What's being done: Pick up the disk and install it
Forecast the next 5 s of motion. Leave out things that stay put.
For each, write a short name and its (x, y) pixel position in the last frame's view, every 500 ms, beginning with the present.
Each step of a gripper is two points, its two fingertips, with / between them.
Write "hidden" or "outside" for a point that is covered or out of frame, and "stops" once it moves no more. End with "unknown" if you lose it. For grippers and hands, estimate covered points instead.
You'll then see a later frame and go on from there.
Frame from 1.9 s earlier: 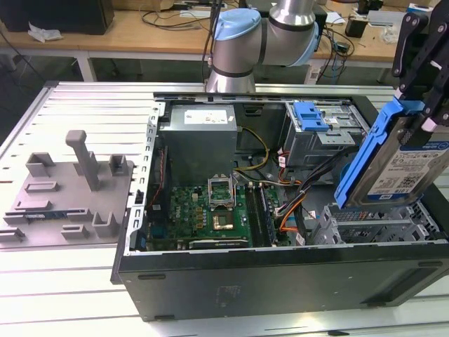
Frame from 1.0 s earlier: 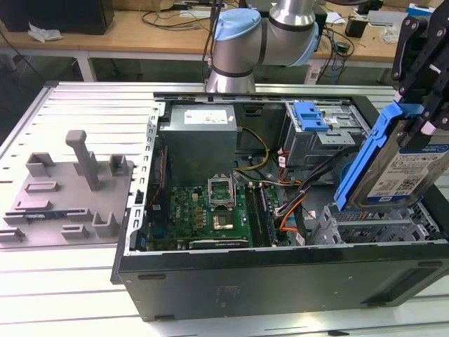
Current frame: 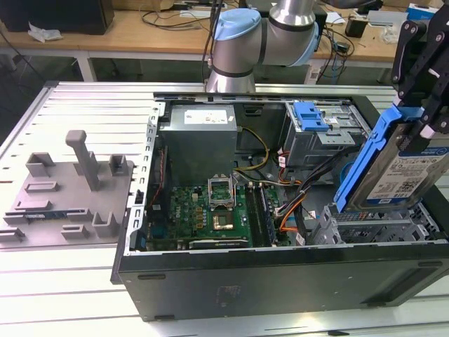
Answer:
hard disk in blue caddy: (403, 162) (402, 164) (401, 165) (400, 167) (399, 168) (398, 170) (397, 172) (396, 174) (394, 176) (393, 179) (390, 183)
gripper: (396, 131)/(410, 148) (395, 132)/(408, 149) (394, 134)/(407, 151) (392, 136)/(406, 153) (391, 139)/(404, 156) (389, 141)/(402, 158) (388, 143)/(401, 160) (387, 145)/(400, 162) (386, 149)/(398, 166) (383, 152)/(395, 169) (380, 158)/(391, 175)

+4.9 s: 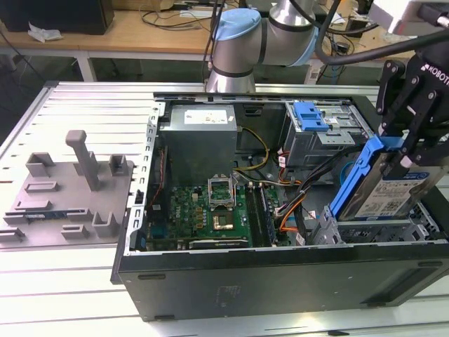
hard disk in blue caddy: (391, 182) (388, 185) (381, 195) (368, 212) (355, 230) stops
gripper: (381, 157)/(392, 173) (378, 162)/(389, 179) (375, 165)/(386, 182) (374, 168)/(385, 185) (372, 163)/(388, 189) (372, 163)/(388, 189) (372, 163)/(388, 189) (371, 163)/(387, 188) (361, 147)/(377, 167) (356, 136)/(371, 154) (362, 138)/(377, 154)

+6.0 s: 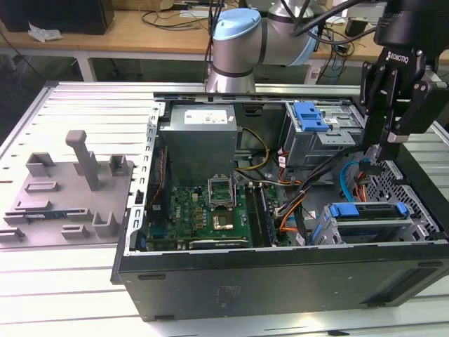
gripper: (371, 143)/(386, 157) (380, 144)/(396, 157) (384, 144)/(400, 157) (388, 147)/(405, 159) (385, 148)/(400, 159) (381, 148)/(395, 159) (377, 148)/(390, 159) (373, 149)/(386, 159) (374, 150)/(387, 160) (374, 150)/(387, 160) (377, 148)/(390, 158)

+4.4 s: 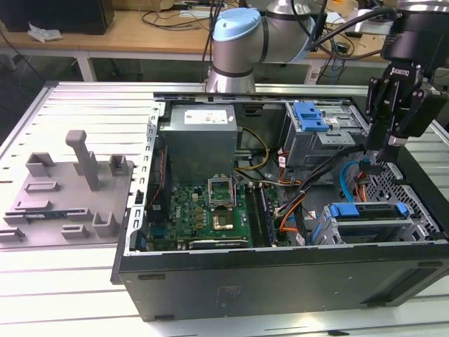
gripper: (373, 150)/(387, 161) (377, 148)/(390, 159) (377, 149)/(389, 159) (378, 150)/(391, 159) (376, 153)/(389, 162) (374, 155)/(387, 164) (373, 159)/(383, 166) (373, 162)/(381, 167) (373, 164)/(381, 170) stops

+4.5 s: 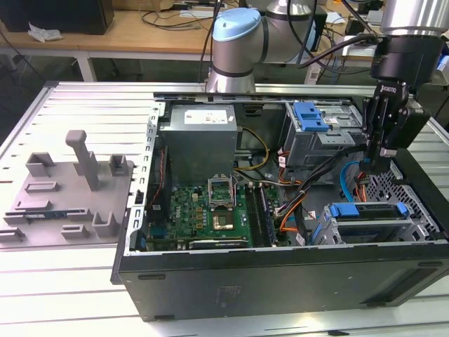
black power connector with orange wires: (372, 169) (372, 169) (372, 169) (373, 170) (373, 171) (374, 172) (376, 172) (379, 174) (379, 176) stops
gripper: (373, 165)/(380, 171) (373, 165)/(380, 171) (372, 166)/(380, 172) (372, 167)/(377, 171) (374, 169)/(376, 170) (374, 169)/(376, 171) (378, 170)/(380, 172) (380, 171)/(382, 173) (380, 174)/(382, 176) stops

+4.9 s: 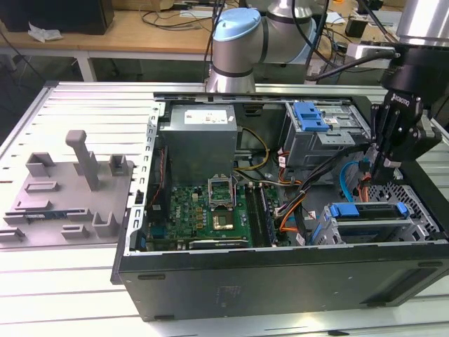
black power connector with orange wires: (380, 180) (381, 180) (381, 180) (383, 182) (385, 186) (387, 189) (388, 190) (389, 191) (389, 192) (391, 194) (392, 196)
gripper: (380, 177)/(382, 180) (382, 177)/(385, 179) (382, 177)/(384, 179) (383, 179)/(385, 182) (386, 184)/(388, 187) (387, 186)/(390, 189) (389, 189)/(391, 193) (390, 192)/(392, 195) (390, 192)/(392, 195) (392, 195)/(394, 198) (392, 196)/(395, 200)

